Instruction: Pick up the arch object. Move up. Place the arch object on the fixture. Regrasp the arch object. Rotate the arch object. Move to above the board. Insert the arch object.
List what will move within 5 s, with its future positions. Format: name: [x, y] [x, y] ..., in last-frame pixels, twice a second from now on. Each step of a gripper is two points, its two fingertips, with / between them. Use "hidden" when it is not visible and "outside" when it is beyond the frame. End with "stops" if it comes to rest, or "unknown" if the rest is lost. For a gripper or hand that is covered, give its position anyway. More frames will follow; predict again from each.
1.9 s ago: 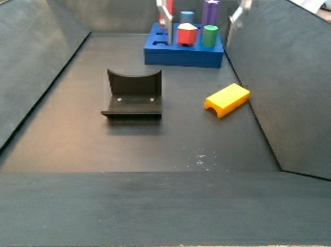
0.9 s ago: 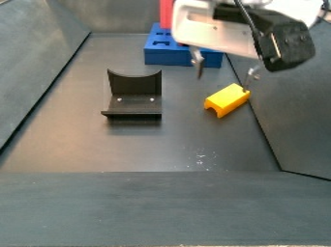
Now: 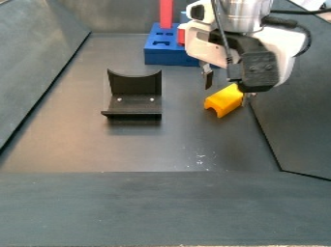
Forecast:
yellow arch block: [227, 100] [227, 100] [227, 100] [227, 98] [226, 97] [226, 94] [228, 82] [232, 66] [237, 48] [239, 31] [225, 30]
gripper: [209, 88]/[241, 103] [206, 94]/[234, 110] [206, 98]/[232, 114] [212, 102]/[224, 109] [214, 100]/[225, 108] [212, 97]/[223, 105] [215, 85]/[227, 92] [216, 72]/[229, 79] [221, 52]/[235, 59] [226, 27]/[242, 34] [209, 36]/[228, 41]

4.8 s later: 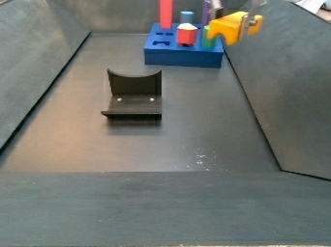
yellow arch block: [235, 27] [208, 34] [192, 35] [178, 32] [165, 23] [152, 22] [140, 22] [137, 39] [134, 61] [134, 87] [133, 88]
gripper: [217, 33]/[235, 38] [197, 41]/[217, 44] [181, 47]/[201, 47] [165, 39]/[186, 39] [153, 32]/[175, 32] [140, 31]/[162, 31] [130, 31]/[151, 31] [124, 36]/[145, 36] [126, 68]/[144, 68] [125, 93]/[142, 93] [112, 90]/[150, 90]

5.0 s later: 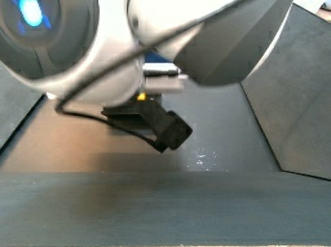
gripper: [112, 90]/[150, 90] [107, 66]/[149, 66] [104, 46]/[148, 45] [108, 8]/[151, 6] [108, 10]/[151, 6] [108, 12]/[151, 6] [108, 11]/[153, 6] [108, 8]/[154, 6] [107, 6]/[154, 3] [113, 33]/[156, 30] [116, 63]/[156, 61]

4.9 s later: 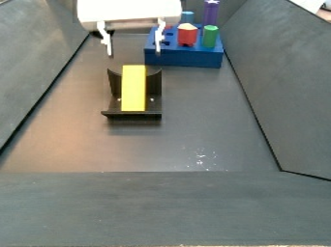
yellow arch block: [133, 88] [133, 88] [133, 88] [140, 84] [170, 58] [200, 32] [238, 7] [232, 10] [227, 14] [230, 15] [232, 14]
gripper: [116, 57]/[156, 55] [118, 80]/[156, 77] [117, 84]/[154, 81] [133, 78]/[150, 76] [154, 54]/[173, 53] [185, 23]/[206, 22] outside outside outside outside/[243, 0] outside

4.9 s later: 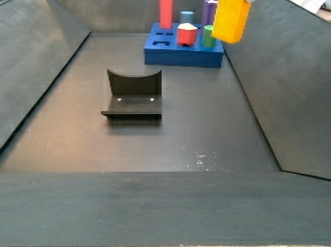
yellow arch block: [232, 14] [233, 14] [233, 14] [232, 15] [232, 14] [233, 13] [234, 13] [233, 22] [230, 41] [226, 60] [222, 77]
gripper: outside outside outside outside outside outside outside outside [240, 28]/[221, 28] [234, 53]/[216, 53] [229, 72]/[212, 72]

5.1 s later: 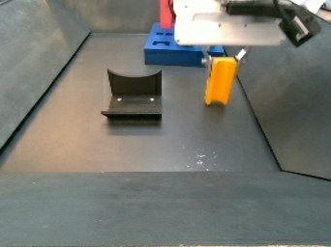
gripper: [228, 75]/[212, 75] [237, 78]/[200, 78] [237, 78]/[200, 78] [237, 78]/[200, 78] [237, 76]/[200, 75] [244, 52]/[204, 52] [244, 48]/[207, 51] [239, 45]/[212, 54] [233, 44]/[218, 56] [227, 42]/[225, 58] [220, 42]/[233, 58]

